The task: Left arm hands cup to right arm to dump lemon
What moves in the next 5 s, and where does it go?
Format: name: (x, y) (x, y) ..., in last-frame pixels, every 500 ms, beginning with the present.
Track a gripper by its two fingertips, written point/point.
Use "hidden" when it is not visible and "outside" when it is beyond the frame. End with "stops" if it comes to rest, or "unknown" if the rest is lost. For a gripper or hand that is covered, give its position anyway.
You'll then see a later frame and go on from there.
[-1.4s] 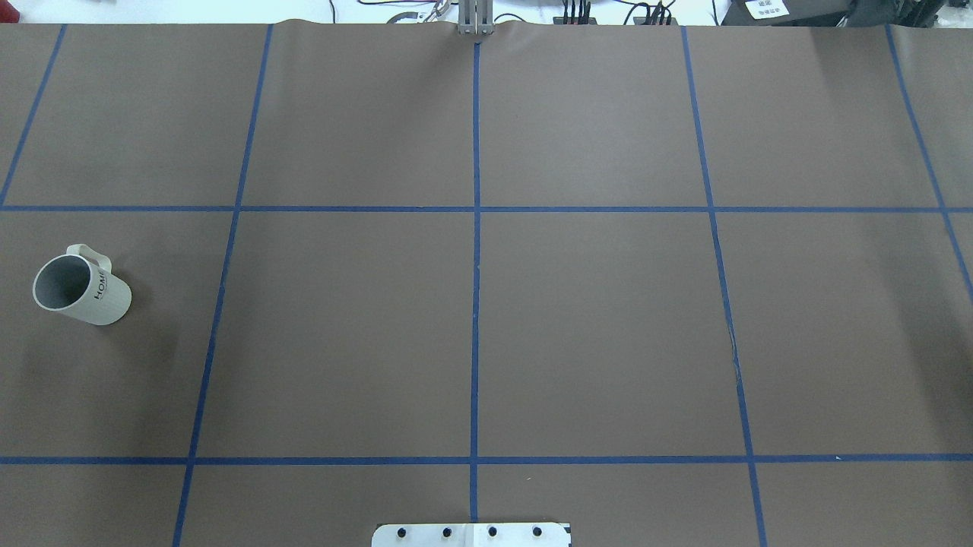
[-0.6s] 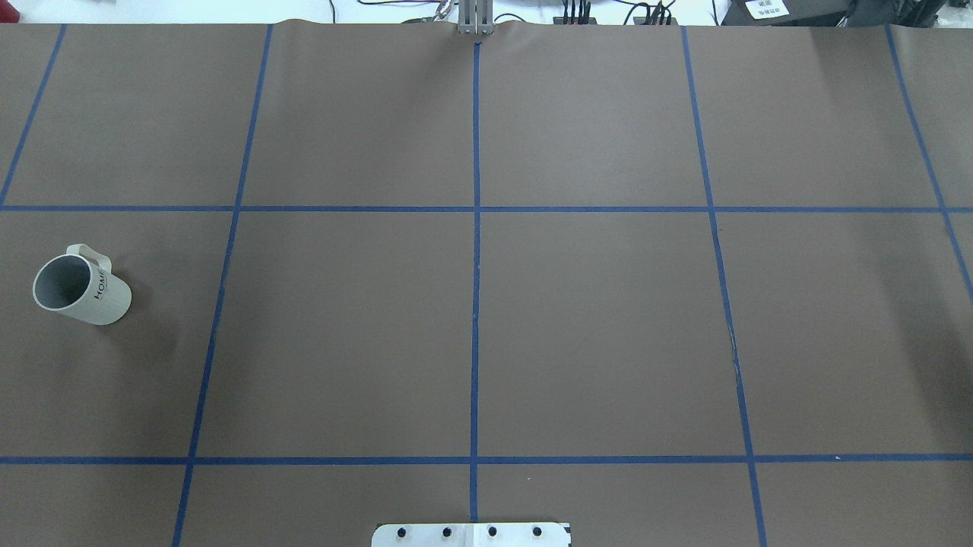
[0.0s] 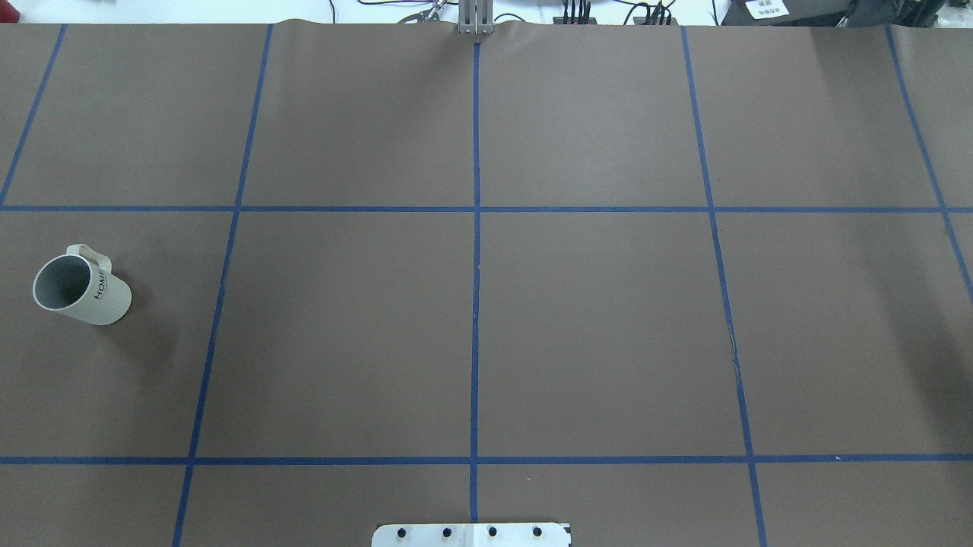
white mug: (84, 287) (84, 287) (84, 287) (84, 287) (84, 287) (90, 266) (126, 187) (200, 135) (285, 129) (347, 137) (390, 152)
robot's left gripper: outside outside/(11, 242) outside/(45, 268) (11, 277)/(66, 274) (33, 284)/(71, 283) (64, 274)/(66, 274) (82, 183)/(85, 182) (160, 133)/(163, 132) (254, 139)/(256, 138) (332, 159)/(334, 157) (381, 173)/(383, 171)
robot's right gripper: outside outside outside outside outside outside outside (851, 120)/(900, 93) (649, 134)/(700, 102) (520, 186)/(573, 152) (484, 219)/(535, 176)

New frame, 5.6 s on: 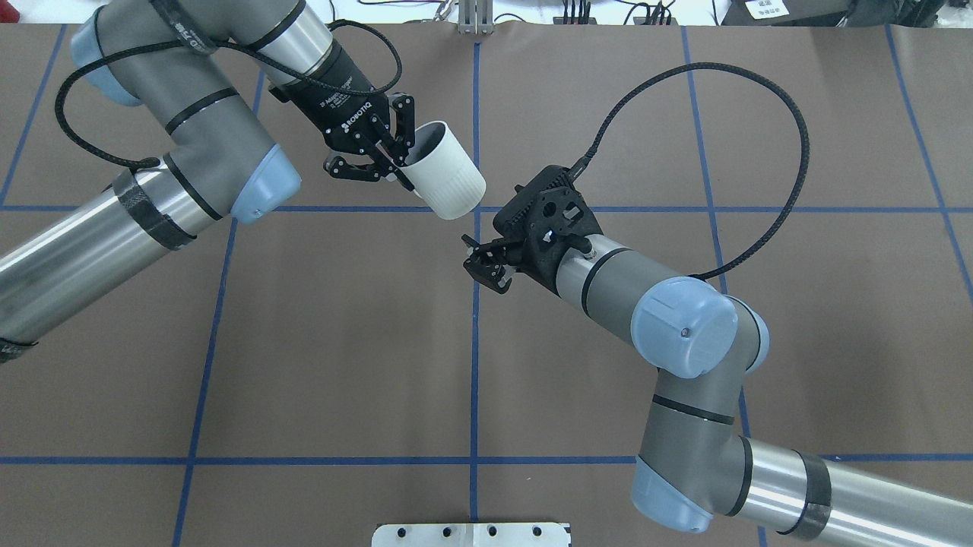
white mug: (442, 170) (456, 182) (470, 193) (484, 204) (485, 206) (484, 204) (497, 185) (540, 161) (666, 130) (846, 144) (950, 198)
robot's left gripper: (412, 186)/(414, 184) (432, 205)/(435, 203) (446, 218)/(448, 216) (454, 227)/(456, 225) (458, 228)/(460, 226) (452, 236)/(471, 221) (430, 236)/(482, 192) (396, 176)/(447, 126) (364, 131)/(413, 81) (341, 118)/(389, 71) (334, 113)/(382, 69)
robot's right gripper: (466, 236)/(515, 191) (466, 237)/(514, 192) (465, 237)/(513, 192) (466, 238)/(514, 193) (468, 239)/(515, 195) (466, 236)/(513, 195) (470, 232)/(514, 194) (513, 189)/(559, 153) (647, 154)/(698, 122) (811, 173)/(869, 148) (942, 236)/outside

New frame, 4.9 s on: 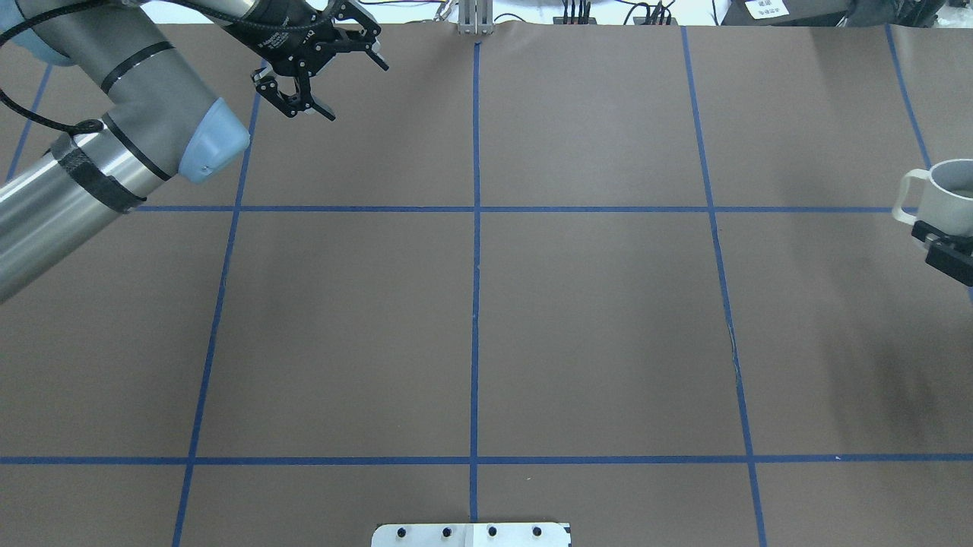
robot's left gripper: (335, 113)/(383, 69) (334, 113)/(382, 69) (332, 110)/(380, 66) (331, 108)/(379, 64) (334, 106)/(383, 62) (332, 94)/(385, 61) (315, 93)/(368, 74) (309, 89)/(363, 79) (309, 91)/(363, 82) (308, 90)/(363, 82) (314, 96)/(369, 89)
robot's right gripper: (915, 223)/(967, 207) outside outside outside outside outside outside outside outside outside outside

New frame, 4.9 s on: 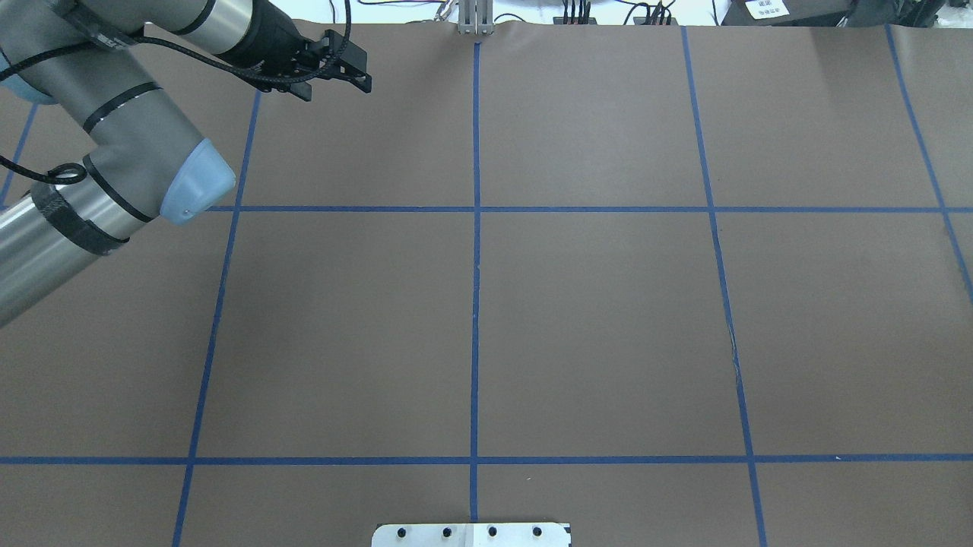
white mug: hidden hidden hidden hidden hidden hidden hidden hidden (903, 8) (816, 34) (672, 79)
robot's left gripper: (312, 93)/(367, 86) (316, 100)/(371, 94) (314, 99)/(369, 94) (313, 99)/(369, 95) (312, 101)/(368, 97) (309, 104)/(365, 100) (299, 113)/(354, 109) (286, 124)/(340, 120) (284, 128)/(338, 124) (291, 138)/(345, 132) (322, 130)/(377, 110)
robot's right gripper: outside outside outside outside outside outside outside outside (934, 22)/outside (762, 46)/(824, 25) (608, 104)/(665, 80)

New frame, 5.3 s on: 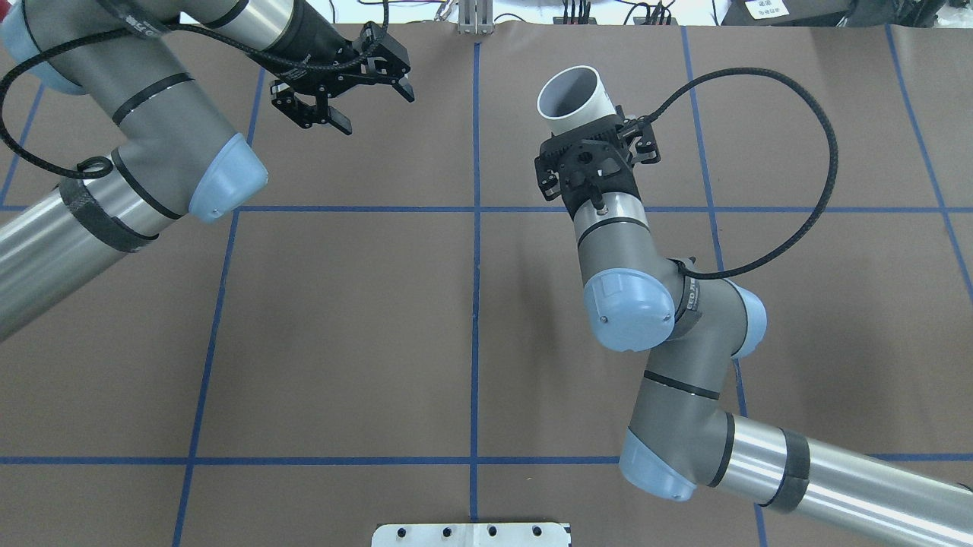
white mug: (579, 108) (539, 130) (527, 146) (526, 145) (524, 145) (523, 144) (522, 143) (520, 138) (490, 94) (424, 57) (352, 45)
robot's left gripper: (352, 126)/(409, 97) (405, 120)/(463, 80) (432, 127)/(489, 89) (450, 150)/(503, 117) (464, 168)/(509, 142) (478, 169)/(503, 155) (486, 166)/(495, 160) (483, 160)/(489, 157) (456, 107)/(460, 105) (393, 58)/(397, 56) (318, 44)/(322, 42)
robot's right gripper: (559, 131)/(616, 108) (521, 150)/(576, 128) (511, 162)/(567, 141) (509, 162)/(565, 142) (507, 162)/(563, 141) (507, 161)/(563, 141) (507, 161)/(563, 141) (507, 166)/(569, 143) (509, 168)/(571, 145) (505, 154)/(569, 130) (535, 115)/(601, 89)

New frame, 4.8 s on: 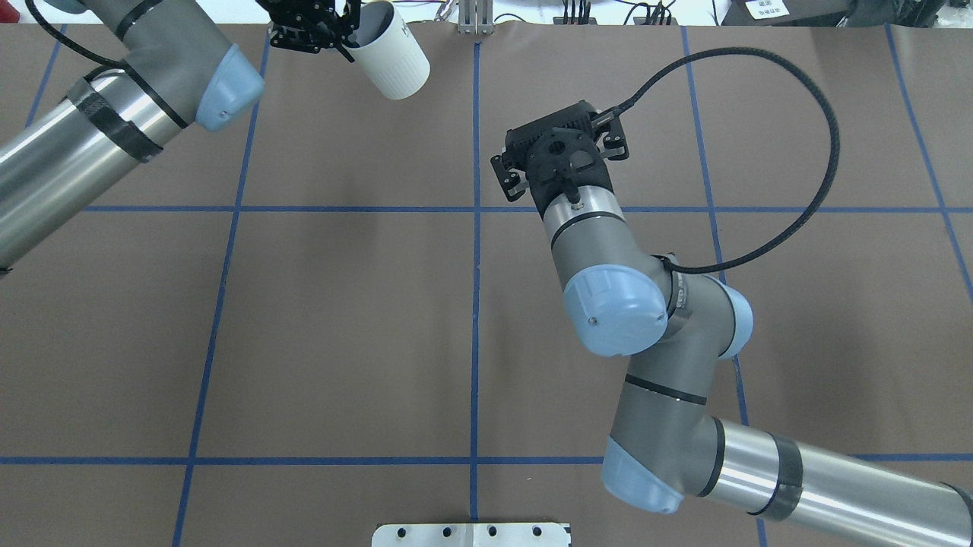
white mug: (386, 50) (316, 40) (219, 85) (122, 171) (68, 247) (58, 271) (55, 292) stops
robot's left gripper: (354, 56)/(357, 54) (282, 34)/(286, 32) (185, 67)/(189, 67) (81, 160)/(85, 161) (34, 240)/(38, 240) (26, 265)/(30, 265) (26, 276)/(31, 276) (7, 259)/(54, 267) outside outside outside
robot's right gripper: (514, 132)/(580, 106) (574, 90)/(638, 70) (700, 73)/(758, 66) (812, 115)/(868, 116) (881, 170)/(938, 166) (933, 184)/outside (940, 186)/outside (941, 185)/outside (947, 181)/outside outside outside

